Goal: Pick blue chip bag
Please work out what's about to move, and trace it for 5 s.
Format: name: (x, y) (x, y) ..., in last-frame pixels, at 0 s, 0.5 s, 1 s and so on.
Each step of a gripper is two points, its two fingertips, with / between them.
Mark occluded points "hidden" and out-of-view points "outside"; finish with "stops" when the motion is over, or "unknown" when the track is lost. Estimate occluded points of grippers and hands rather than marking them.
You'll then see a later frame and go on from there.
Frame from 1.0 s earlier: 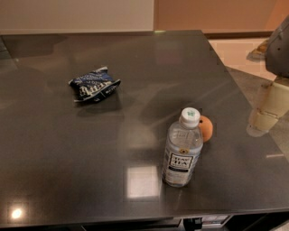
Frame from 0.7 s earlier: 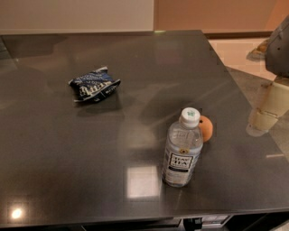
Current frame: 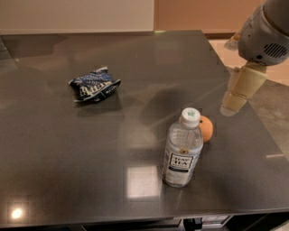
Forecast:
blue chip bag: (94, 85) (94, 85) (94, 85) (94, 85) (94, 85) (94, 85) (94, 85) (94, 85) (93, 83) (95, 80) (97, 72)
robot gripper: (228, 112)/(227, 46) (199, 102)/(200, 43) (170, 92)/(174, 39) (146, 95)/(151, 46) (126, 99)/(132, 52) (116, 105)/(122, 59) (111, 106)/(117, 62) (108, 105)/(114, 62) (111, 94)/(113, 73) (114, 82)/(115, 77) (118, 70)/(119, 65)

